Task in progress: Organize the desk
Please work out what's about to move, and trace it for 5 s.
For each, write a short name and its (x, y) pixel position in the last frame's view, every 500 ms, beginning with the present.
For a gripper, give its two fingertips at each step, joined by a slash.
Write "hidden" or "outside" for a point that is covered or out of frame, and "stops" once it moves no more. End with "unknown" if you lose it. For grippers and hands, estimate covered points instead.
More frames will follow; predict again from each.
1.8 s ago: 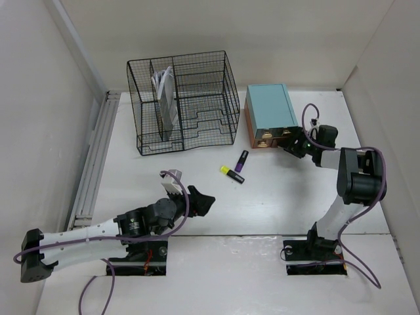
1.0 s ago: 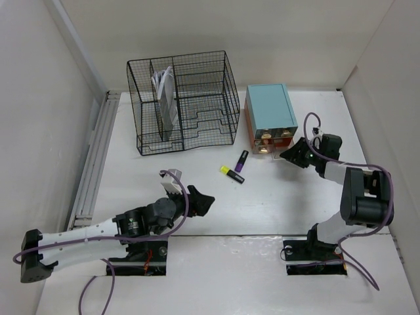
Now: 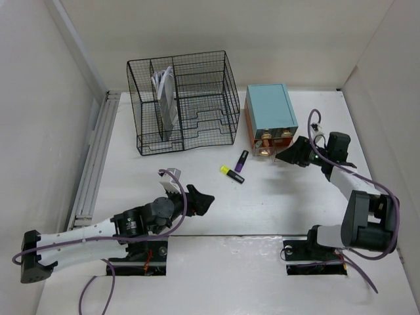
yellow highlighter: (232, 174) (232, 174) (232, 174) (232, 174) (232, 174) (232, 174) (232, 174) (232, 174) (232, 174) (237, 170) (274, 139)
robot's left gripper: (197, 194)/(213, 196) (206, 196)/(208, 196) (202, 194)/(208, 194) (201, 195)/(208, 195) (200, 195)/(207, 196) (202, 196)/(204, 196) (194, 198)/(206, 198) (190, 199)/(202, 199) (190, 199)/(202, 199) (189, 199)/(202, 199) (194, 198)/(206, 199)
robot's right gripper: (276, 155)/(283, 157) (247, 148)/(251, 143) (287, 139)/(287, 139) (286, 152)/(286, 152) (287, 157)/(289, 155) (271, 149)/(277, 135) (234, 182)/(236, 169) (223, 173)/(227, 160) (225, 175)/(228, 166) (227, 174)/(228, 169) (272, 135)/(276, 130)

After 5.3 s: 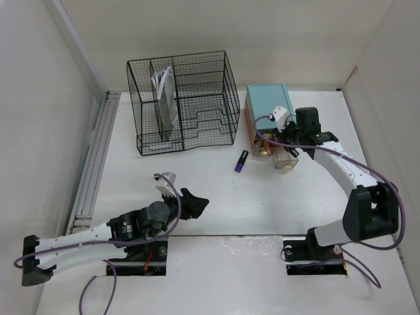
yellow highlighter: (289, 148) (284, 153) hidden hidden hidden hidden (282, 154) stops
purple highlighter: (241, 161) (241, 161) (241, 161) hidden hidden hidden hidden (274, 133) (279, 139) (285, 150) (287, 154)
robot's left gripper: (194, 198)/(207, 199) (194, 198)/(207, 199) (194, 198)/(207, 199) (191, 198)/(203, 199) stops
robot's right gripper: (279, 142)/(283, 138) (277, 146)/(284, 139) (246, 166)/(246, 161) (247, 172)/(243, 165) (245, 167)/(240, 158) (242, 170)/(236, 164) (235, 178)/(232, 174) (255, 132)/(257, 125) (274, 137)/(278, 132) (278, 145)/(282, 141) (281, 148)/(281, 148)

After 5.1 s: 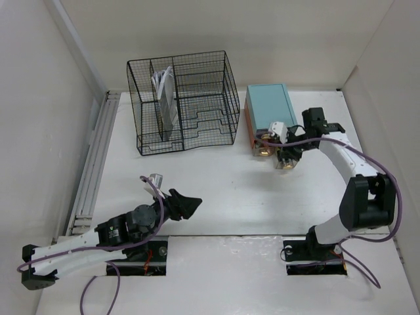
clear drawer with gold knob: (285, 157) (285, 157) (283, 146) (282, 143) (282, 142) stops
robot's left gripper: (189, 198)/(200, 199) (189, 198)/(200, 199) (197, 197)/(207, 198) (229, 182)/(232, 182) (255, 168)/(256, 167) (263, 158)/(264, 158) (260, 153)/(261, 153) (260, 153)/(261, 152) (259, 152)/(260, 151) stops
robot's right gripper: (280, 157)/(280, 157) (288, 173)/(288, 173) (290, 153)/(290, 153) (289, 149)/(289, 149) (288, 146)/(288, 146) (287, 145)/(287, 145) (286, 145)/(286, 145) (287, 148)/(292, 140) (298, 154)/(298, 154) (289, 152)/(289, 152) (287, 145)/(287, 145)

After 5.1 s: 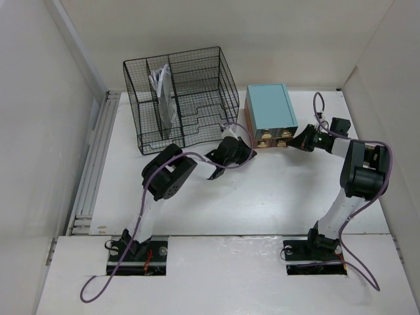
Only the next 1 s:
robot's left gripper: (255, 153)/(256, 152) (254, 172)/(271, 172) (233, 155)/(256, 166)
robot's right gripper: (287, 143)/(287, 143) (287, 146)/(291, 147) (311, 127)/(340, 114)

